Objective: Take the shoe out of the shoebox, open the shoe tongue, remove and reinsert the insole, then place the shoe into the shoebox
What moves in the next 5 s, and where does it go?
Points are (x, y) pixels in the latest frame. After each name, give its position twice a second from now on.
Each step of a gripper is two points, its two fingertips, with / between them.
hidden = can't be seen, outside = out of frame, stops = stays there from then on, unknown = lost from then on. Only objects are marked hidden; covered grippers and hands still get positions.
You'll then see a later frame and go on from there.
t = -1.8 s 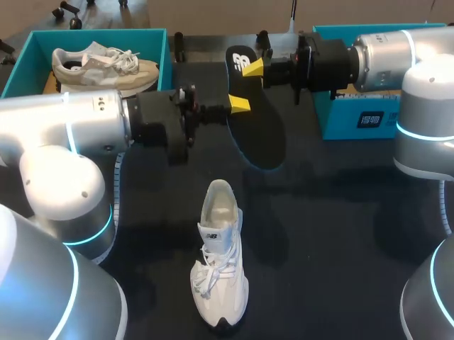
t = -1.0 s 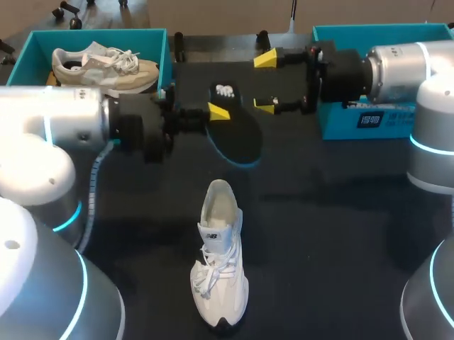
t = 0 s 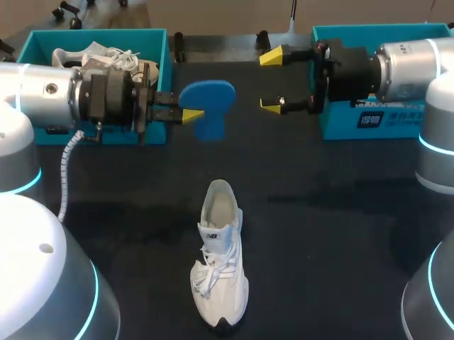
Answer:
black and blue insole: (208, 108) (204, 106) (204, 106) (207, 115) (213, 128) (217, 138) (219, 142) (227, 143) (232, 143) stops
robot's left gripper: (204, 108)/(204, 111) (201, 107)/(200, 109) (200, 104)/(200, 105) (206, 113)/(205, 113) (210, 120)/(210, 119) (213, 129)/(213, 128) (214, 129)/(214, 127) (223, 128)/(223, 126) (228, 128)/(228, 126) stops
robot's right gripper: (260, 64)/(260, 101) (260, 64)/(260, 101) (260, 64)/(260, 101) (260, 64)/(260, 101) (260, 64)/(260, 101) (259, 66)/(261, 102) (251, 46)/(268, 86) (230, 36)/(263, 74) (216, 43)/(260, 72) (200, 45)/(249, 61) (210, 55)/(260, 62)

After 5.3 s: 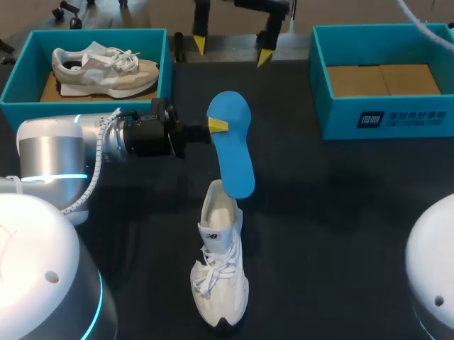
black and blue insole: (231, 143) (231, 143) (231, 143) (231, 143) (229, 139) (216, 121) (204, 102) (196, 88) (191, 82) (188, 87) (194, 95)
robot's left gripper: (228, 128)/(228, 126) (228, 128)/(227, 126) (228, 128)/(227, 126) (228, 128)/(227, 126) (228, 128)/(227, 126) (216, 114)/(216, 113) (197, 93)/(197, 93) (194, 92)/(194, 94) (190, 87)/(190, 89) (184, 92)/(184, 95) (195, 93)/(195, 96)
robot's right gripper: (205, 54)/(255, 64) (212, 62)/(256, 82) (230, 67)/(263, 96) (236, 66)/(254, 104) (245, 73)/(248, 111) (249, 74)/(247, 112) stops

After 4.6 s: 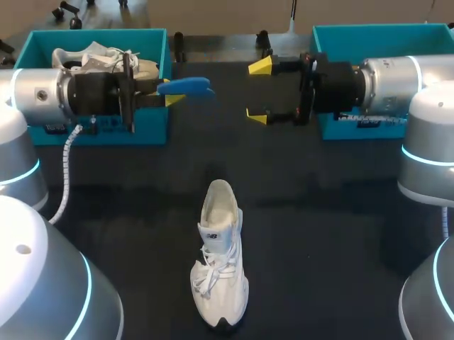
black and blue insole: (188, 89) (196, 96) (200, 98) (200, 98) (203, 99) (210, 100) (214, 101) stops
robot's left gripper: (185, 90)/(185, 93) (196, 93)/(196, 96) (196, 97)/(196, 99) (195, 100)/(195, 101) (202, 98)/(202, 100) (206, 98)/(206, 99) (208, 97)/(208, 99) (209, 97)/(208, 98) (209, 98)/(208, 100) (208, 98)/(208, 100) (201, 99)/(193, 113)
robot's right gripper: (249, 73)/(247, 111) (249, 73)/(247, 111) (248, 74)/(247, 111) (239, 84)/(242, 117) (223, 92)/(226, 115) (216, 103)/(218, 118) (214, 106)/(216, 118) (214, 110)/(215, 118) (212, 112)/(213, 117) (211, 112)/(212, 114) (214, 112)/(215, 113)

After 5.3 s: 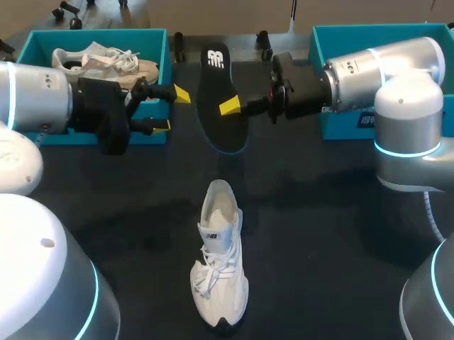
black and blue insole: (221, 101) (222, 101) (221, 103) (221, 109) (222, 117) (218, 129) (215, 139) (215, 143) (216, 149) stops
robot's left gripper: (188, 99)/(170, 124) (176, 103)/(159, 132) (140, 97)/(121, 135) (146, 103)/(125, 141) (152, 144)/(133, 174) (154, 162)/(142, 185) (169, 181)/(154, 210) (177, 189)/(162, 219) (185, 196)/(172, 226) (188, 199)/(177, 231) (187, 200)/(178, 232)
robot's right gripper: (220, 112)/(221, 113) (220, 108)/(221, 109) (221, 121)/(221, 122) (220, 127)/(220, 127) (224, 145)/(225, 145) (223, 151)/(224, 150) (214, 164)/(214, 164) (213, 168)/(213, 167) (215, 175)/(215, 174) (212, 176)/(213, 175) (212, 177)/(212, 177)

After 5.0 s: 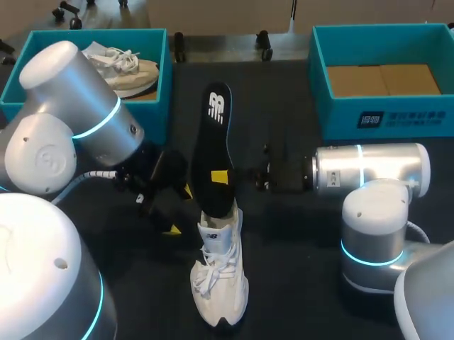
black and blue insole: (214, 151) (214, 151) (214, 150) (213, 154) (215, 162) (216, 171) (216, 181) (216, 190) (217, 195) (219, 195) (214, 193)
robot's right gripper: (212, 177)/(212, 177) (212, 177)/(212, 177) (212, 174)/(212, 173) (212, 177)/(212, 177) (216, 183)/(217, 183) (215, 194)/(215, 194) (215, 205)/(215, 205) (215, 216)/(215, 216) (215, 220)/(215, 219) stops

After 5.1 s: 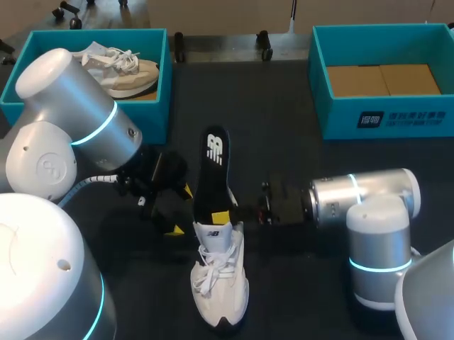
black and blue insole: (213, 192) (212, 191) (213, 194) (214, 197) (214, 199) (216, 197) (216, 195) (216, 197) (217, 203) (218, 213) (219, 223)
robot's right gripper: (212, 219)/(213, 216) (211, 214)/(211, 211) (212, 212)/(212, 211) (212, 222)/(212, 221) (211, 223)/(213, 218) (212, 219)/(214, 213) (209, 210)/(210, 204) (205, 197)/(206, 194) (205, 201)/(205, 201) (210, 211)/(210, 210) (210, 223)/(211, 223)

